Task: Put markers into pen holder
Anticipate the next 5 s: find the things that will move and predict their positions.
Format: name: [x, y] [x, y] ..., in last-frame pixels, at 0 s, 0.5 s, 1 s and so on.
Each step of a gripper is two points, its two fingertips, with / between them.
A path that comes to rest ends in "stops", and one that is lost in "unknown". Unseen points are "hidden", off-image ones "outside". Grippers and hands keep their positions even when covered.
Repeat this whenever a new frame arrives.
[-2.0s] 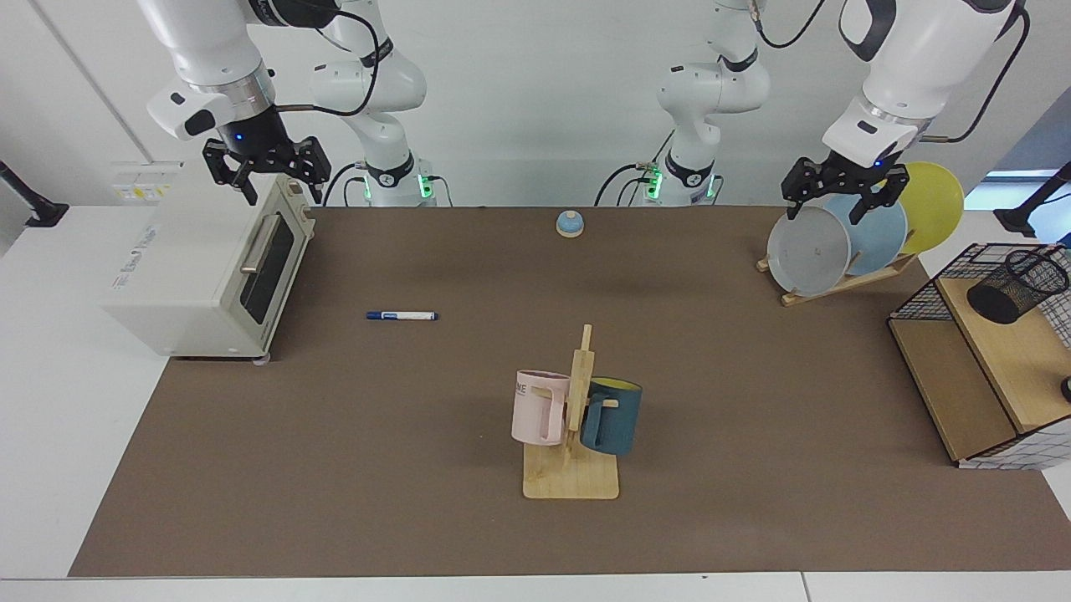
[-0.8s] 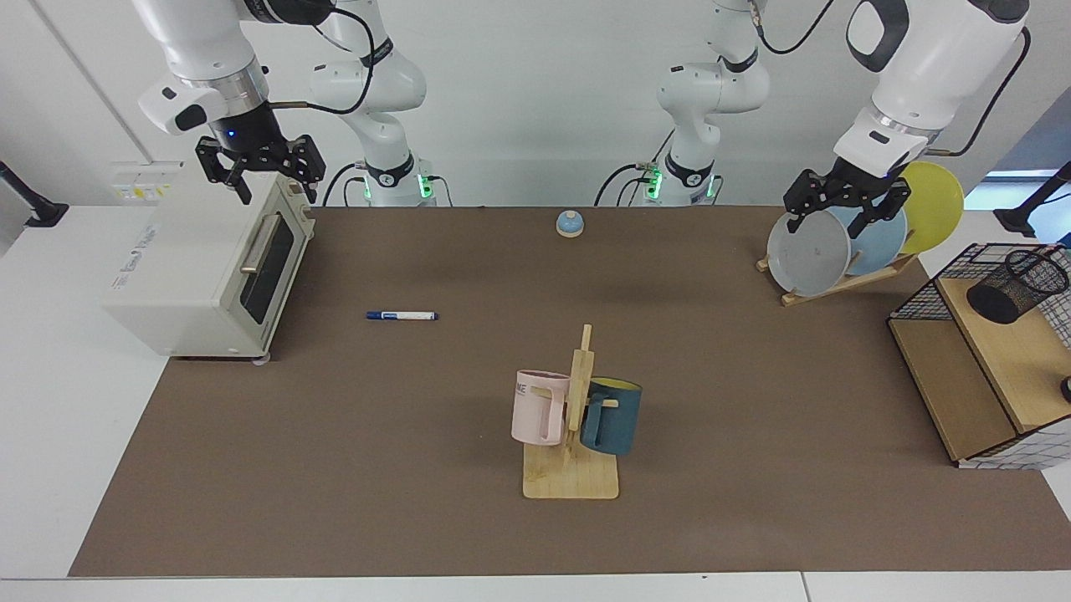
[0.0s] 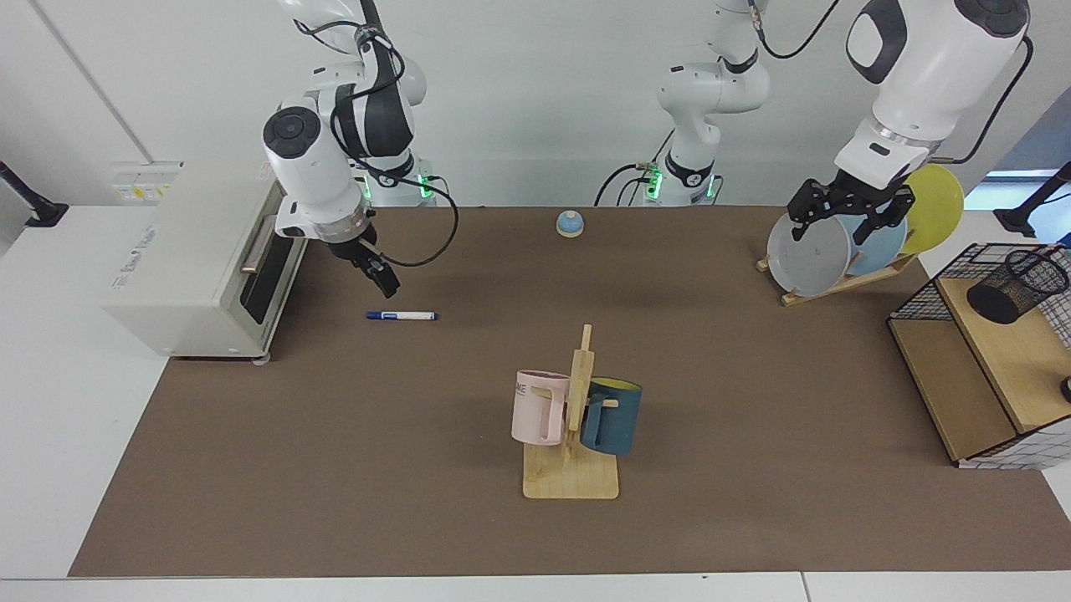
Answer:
blue-capped white marker: [402, 316] [402, 316] [402, 316] [402, 316] [402, 316] [401, 317] [400, 317] [403, 309] [409, 299] [470, 252] [577, 182]
robot's left gripper: [798, 238]/[856, 241] [798, 238]/[856, 241] [798, 238]/[855, 241] [797, 238]/[854, 242] [797, 239]/[854, 242] [796, 239]/[854, 242] [796, 239]/[853, 242] [794, 236]/[853, 245] [788, 230]/[845, 252] [782, 229]/[825, 266] [748, 197]/[780, 237]
robot's right gripper: [361, 266]/[391, 294] [378, 281]/[378, 319] [376, 288]/[369, 327] [381, 295]/[376, 333] [384, 300]/[381, 331] [383, 312]/[382, 327] [383, 317]/[383, 323] [387, 312]/[387, 319] [417, 283]/[418, 289] [494, 197]/[496, 203] [593, 212]/[594, 218]

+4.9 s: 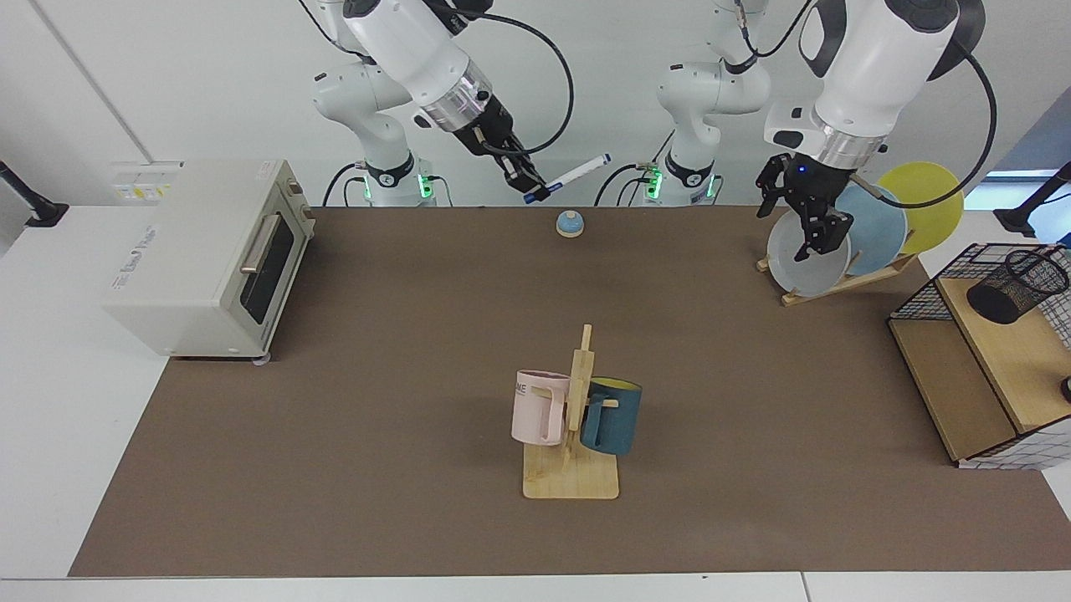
blue-capped white marker: [567, 177] [639, 212] [639, 212] [639, 212] [639, 212] [639, 211] [692, 227] [791, 243] [965, 254] [1051, 246] [1058, 257]
robot's left gripper: [753, 201]/[786, 242] [704, 171]/[722, 210] [674, 160]/[689, 196] [662, 182]/[675, 217] [658, 204]/[661, 213] [660, 206]/[663, 213] [745, 225]/[751, 232] [864, 229]/[873, 234] [1012, 232]/[1023, 238] outside outside
robot's right gripper: [582, 207]/[584, 212] [617, 225]/[619, 230] [617, 225]/[619, 231] [617, 225]/[619, 231] [617, 224]/[619, 229] [612, 217]/[619, 234] [543, 197]/[569, 220] [386, 210]/[432, 219] [301, 227]/[358, 221] [293, 219]/[351, 216] [288, 219]/[346, 217]

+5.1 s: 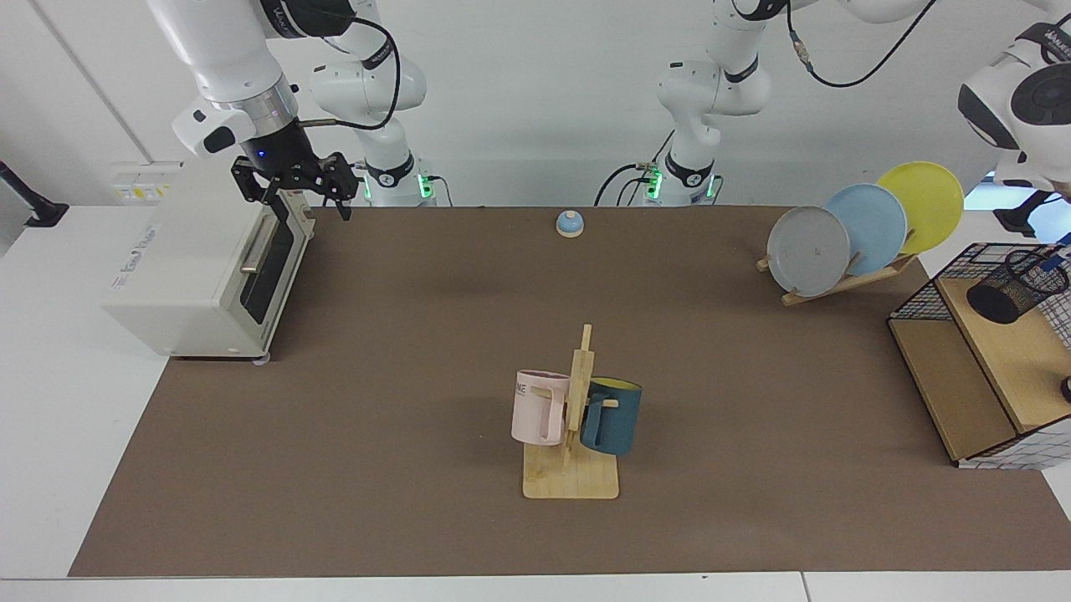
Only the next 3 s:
blue-capped white marker: [1058, 259] [1053, 264] [1030, 284] [1020, 292] stops
robot's left gripper: outside outside outside [960, 284]/[1008, 327] [867, 311]/[928, 334] [815, 298]/[876, 312] [799, 217]/[863, 226]

